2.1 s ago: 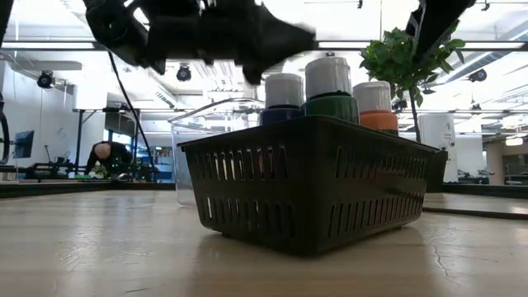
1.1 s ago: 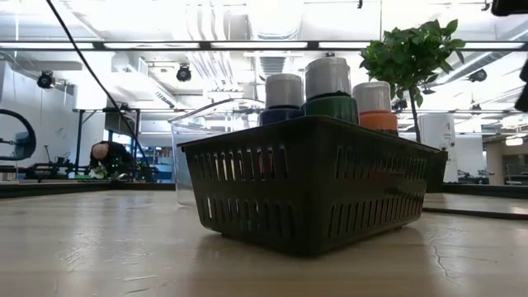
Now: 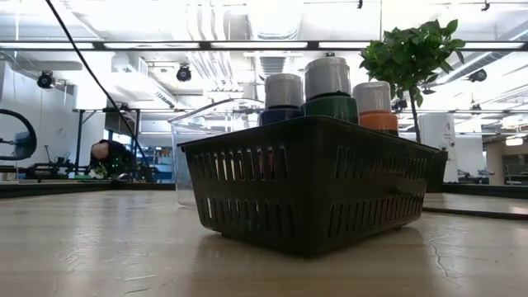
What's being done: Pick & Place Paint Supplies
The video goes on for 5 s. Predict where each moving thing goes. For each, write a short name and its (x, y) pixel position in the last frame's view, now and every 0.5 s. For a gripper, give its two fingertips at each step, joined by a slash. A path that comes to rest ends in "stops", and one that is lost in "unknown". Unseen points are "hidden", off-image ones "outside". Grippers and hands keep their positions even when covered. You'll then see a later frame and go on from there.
black paintbrush: (495, 215) (495, 215) (495, 215) (495, 215) (495, 215) (495, 215) (495, 215) (495, 215) (495, 215) (496, 215) (503, 201)

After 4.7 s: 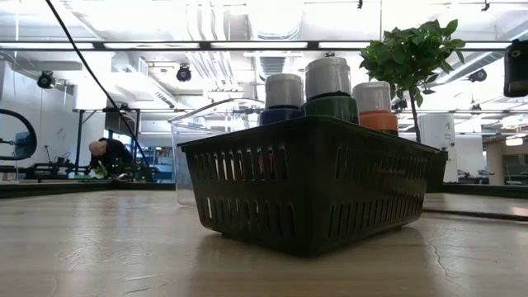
black paintbrush: (497, 215) (507, 192) (494, 141) (397, 87) (325, 73) (291, 103) (295, 111) (295, 111) (297, 124) hidden hidden
robot's right gripper: outside outside outside (420, 94)/(420, 94) (315, 61)/(315, 61) (312, 118)/(312, 118) (318, 129)/(318, 129) (318, 129)/(318, 129) (325, 135)/(325, 136) (323, 130)/(323, 134) (323, 64)/(326, 72)

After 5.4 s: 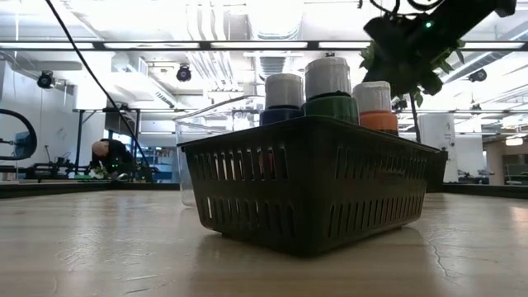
black paintbrush: hidden hidden hidden hidden hidden hidden hidden hidden hidden (375, 124) (353, 94)
clear plastic container: (251, 153) (251, 153) (251, 153) (251, 153) (251, 153) (251, 153) (251, 153) (251, 153) (249, 152) (241, 151) (238, 151)
robot's right gripper: (357, 91)/(368, 98) (358, 111)/(373, 118) (359, 155)/(377, 160) (369, 187)/(388, 190) (363, 192)/(382, 195) (368, 197)/(387, 197) (370, 198)/(387, 197) (372, 198)/(383, 197) (375, 193)/(375, 193) (395, 157)/(395, 157) (371, 97)/(371, 97)

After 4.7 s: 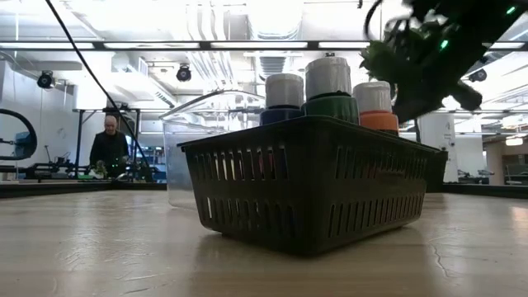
black paintbrush: (375, 124) (338, 80) (310, 111) (309, 109) (309, 111) (310, 113) (315, 122) (312, 118) (311, 121) (310, 123) hidden
robot's right gripper: (391, 132)/(391, 132) (347, 80)/(347, 80) (328, 114)/(328, 114) (325, 115)/(325, 115) (328, 117)/(328, 117) (328, 117)/(328, 117) (334, 123)/(334, 123) stops

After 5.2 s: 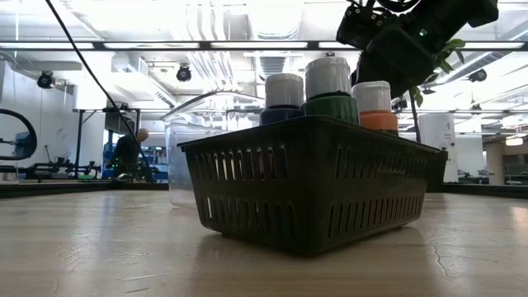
robot's left gripper: outside outside outside outside outside (145, 51)/(136, 47) (126, 79)/(115, 77) (136, 81)/(130, 79) stops
robot's right gripper: (332, 124)/(331, 125) (335, 133)/(335, 132) (334, 133)/(336, 130) (334, 61)/(333, 70) outside/(372, 10) outside/(400, 18) outside/(408, 5) outside/(404, 9) outside/(400, 17) (495, 28)/(443, 48) (502, 28)/(453, 44)

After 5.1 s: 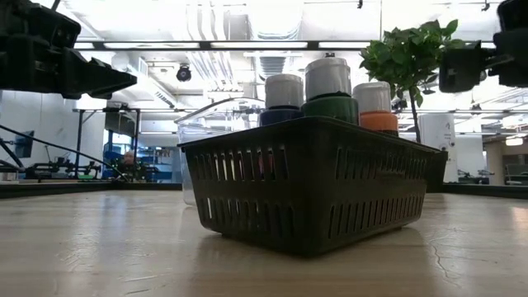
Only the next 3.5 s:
robot's right gripper: (497, 37)/(449, 52) (492, 69)/(446, 86) (492, 77)/(446, 94) stops

